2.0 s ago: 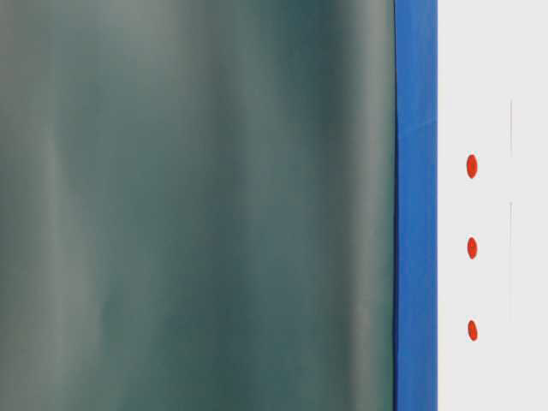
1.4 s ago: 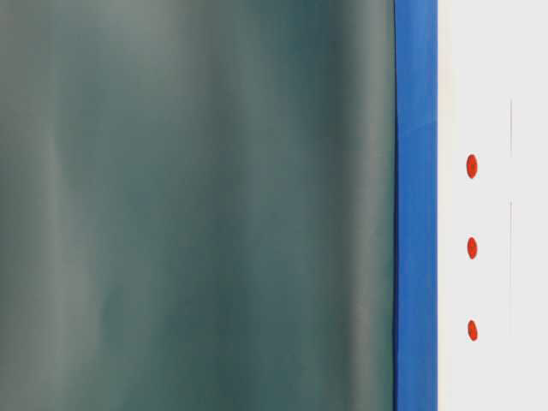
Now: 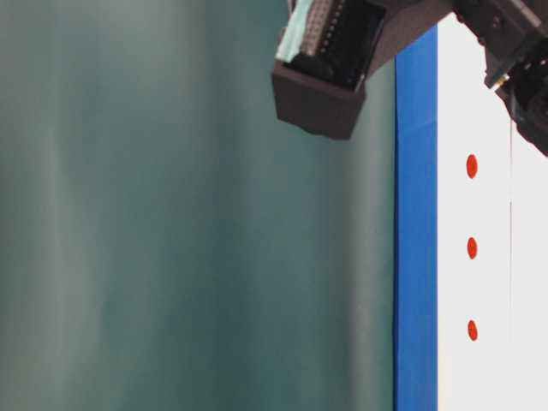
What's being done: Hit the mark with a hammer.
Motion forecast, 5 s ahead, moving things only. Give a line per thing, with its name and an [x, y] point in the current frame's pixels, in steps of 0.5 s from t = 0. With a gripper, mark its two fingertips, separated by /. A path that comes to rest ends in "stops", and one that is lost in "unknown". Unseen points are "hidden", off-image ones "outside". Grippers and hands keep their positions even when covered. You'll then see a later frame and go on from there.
wooden mallet: hidden hidden hidden [396, 317] [330, 295] [320, 289] [251, 289] [212, 291] [199, 291] stops
robot's right gripper: outside outside outside [384, 193]/[384, 197] [327, 234]/[326, 232] [315, 233]/[313, 231] [260, 249]/[249, 250] [217, 258]/[201, 259] [208, 259]/[191, 260] stops

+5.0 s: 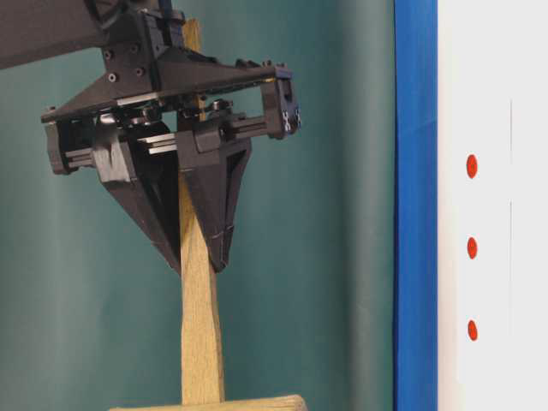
wooden mallet: [199, 291] [206, 289] [210, 289] [219, 289] [229, 289] [233, 289] [235, 289] [239, 288] [248, 279] [252, 254] [242, 247]
robot's left gripper: outside [170, 394]/outside [167, 398]/outside [170, 399]/outside [170, 402]/outside [170, 407]/outside [172, 408]/outside [171, 402]/outside outside outside outside
robot's right gripper: [207, 259]/[191, 260] [213, 259]/[197, 259] [219, 259]/[203, 260] [261, 252]/[158, 262] [267, 231]/[207, 243] [264, 228]/[246, 230] [263, 223]/[263, 223] [265, 223]/[264, 223] [271, 214]/[271, 214] [275, 162]/[274, 163] [253, 173]/[253, 173]

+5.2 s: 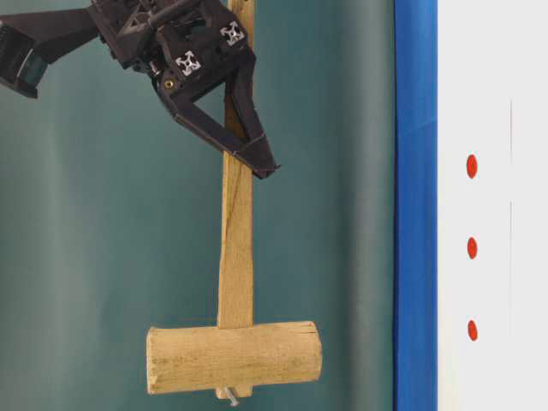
wooden mallet: [236, 244] [375, 240] [314, 225] [286, 202] [285, 173] [285, 145] [306, 123] [368, 113] [330, 119] [282, 152] [284, 211]
robot's right gripper: [257, 172]/[257, 171] [386, 153]/[384, 153] [387, 149]/[385, 148] [287, 87]/[287, 87] [426, 69]/[424, 69] [361, 58]/[360, 58] [284, 3]/[284, 4] outside [356, 4]/[355, 6] [324, 22]/[323, 23] [308, 117]/[308, 117]

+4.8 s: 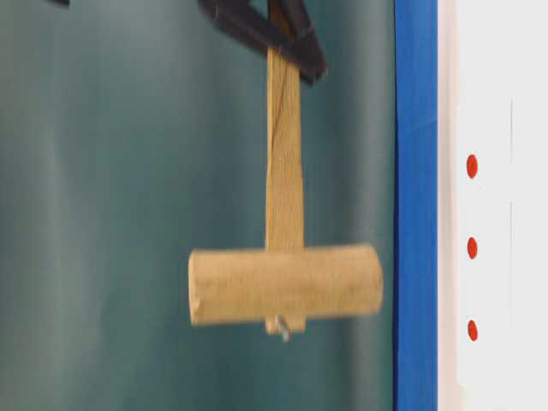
wooden mallet: [284, 184] [284, 259] [283, 264] [283, 264] [288, 265] [300, 269] [306, 272] [286, 270] [272, 270] stops
robot's left gripper: outside outside outside [222, 387]/outside [223, 367]/[230, 384] [223, 367]/[231, 385] [227, 367]/[233, 385] [220, 357]/[187, 365] [231, 362]/[172, 359] stops
robot's right gripper: [311, 77]/[311, 78] [309, 179]/[308, 179] [307, 184]/[307, 184] [307, 184]/[306, 184] [308, 184]/[307, 184] [308, 184]/[307, 184] [297, 195]/[284, 192] [301, 192]/[281, 194] [313, 192]/[287, 196] [311, 191]/[290, 196] [312, 188]/[308, 190]

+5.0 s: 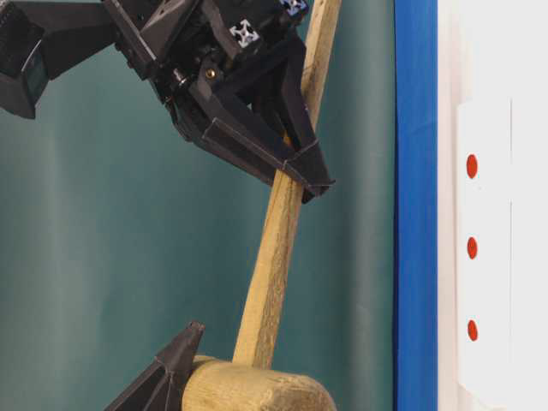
wooden mallet: [271, 270] [274, 270] [292, 250] [313, 236] [365, 254] [479, 295] hidden hidden hidden hidden hidden
robot's left gripper: [233, 363]/[173, 360] [250, 367]/[135, 363] outside outside outside outside outside outside stops
robot's right gripper: [312, 188]/[308, 190] [311, 189]/[306, 190] [313, 137]/[309, 140] [307, 115]/[304, 118] [357, 116]/[354, 120] [462, 132]/[454, 135] outside outside outside outside outside

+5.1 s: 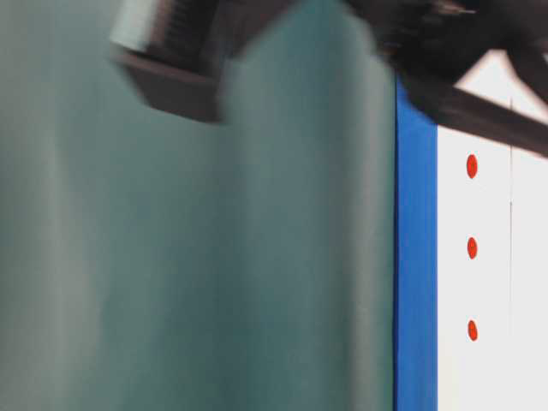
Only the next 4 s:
robot's right gripper: outside [378, 121]/[354, 132] [249, 24]/[256, 55] outside outside outside stops

